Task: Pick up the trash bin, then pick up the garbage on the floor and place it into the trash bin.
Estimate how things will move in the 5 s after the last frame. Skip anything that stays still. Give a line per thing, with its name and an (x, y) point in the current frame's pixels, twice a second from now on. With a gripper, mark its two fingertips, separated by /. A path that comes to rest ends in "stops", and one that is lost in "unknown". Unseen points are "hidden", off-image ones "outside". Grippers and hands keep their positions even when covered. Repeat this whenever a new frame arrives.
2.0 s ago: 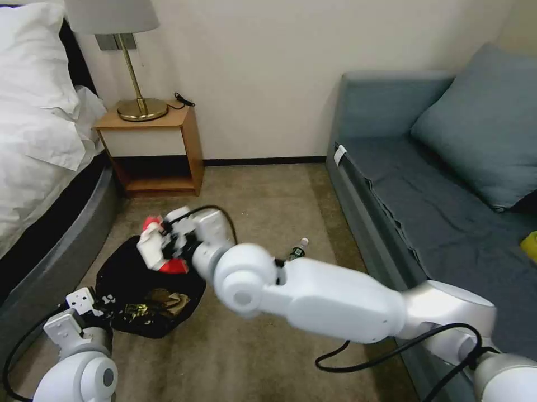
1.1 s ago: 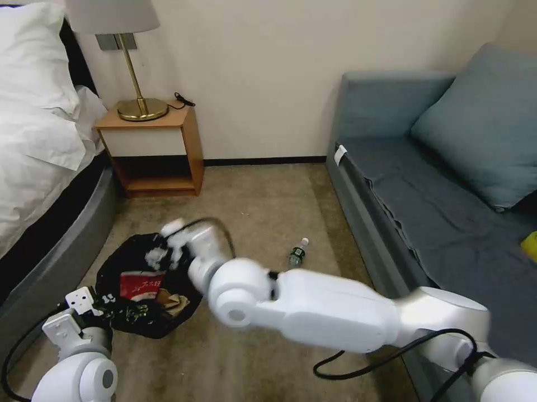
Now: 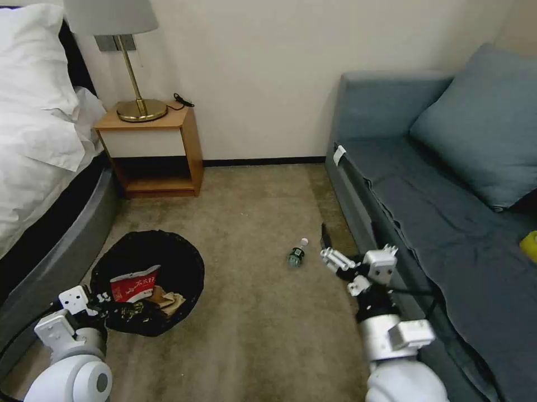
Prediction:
plastic bottle with green label: (298, 254) (299, 265) (301, 276) (302, 285) (302, 288) (302, 290) (302, 291) (302, 291) hidden hidden hidden
robot's right gripper: (372, 226)/(325, 228) (366, 226)/(320, 230) (362, 224)/(317, 228) (352, 228)/(310, 233) (329, 232)/(295, 233) (311, 247)/(282, 248) (315, 263)/(289, 265) (319, 275)/(293, 277) (318, 283)/(295, 285) (313, 286)/(302, 287) (294, 251)/(289, 252)

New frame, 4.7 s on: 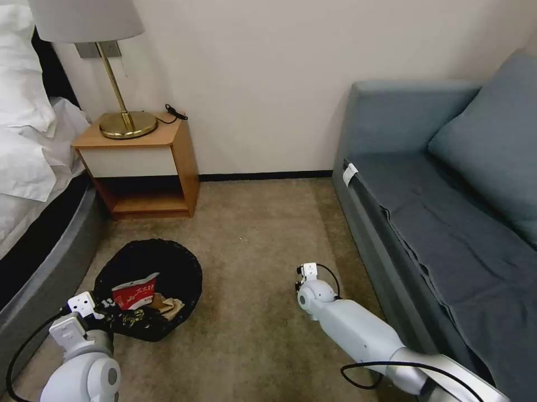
trash bin with black liner: (149, 290) (153, 290) (158, 290) (159, 289) (161, 290) (163, 299) (163, 306) stops
red and white snack bag: (136, 293) (140, 293) (146, 294) (146, 293) (149, 295) (155, 308) (159, 318) stops
plastic bottle with green label: hidden (228, 224) (171, 256) (162, 275) hidden hidden (167, 304) stops
crumpled brown paper: (167, 307) (170, 307) (175, 307) hidden (179, 307) (183, 311) (185, 314) stops
robot's left gripper: (104, 297)/(105, 296) (109, 296)/(110, 296) (115, 296)/(116, 296) (117, 295)/(118, 294) (117, 294)/(118, 294) (126, 307)/(126, 306) (128, 318)/(129, 317) (112, 319)/(126, 309) (94, 278)/(132, 265) (109, 260)/(151, 255) (119, 256)/(162, 255)
robot's right gripper: (310, 284)/(303, 284) (257, 227)/(251, 227) (171, 248)/(163, 250) (173, 276)/(159, 282) (182, 260)/(147, 275) (202, 222)/(162, 234) (226, 228)/(188, 237) (236, 230)/(199, 237) (276, 202)/(240, 209) (365, 181)/(319, 187) (401, 222)/(350, 219)

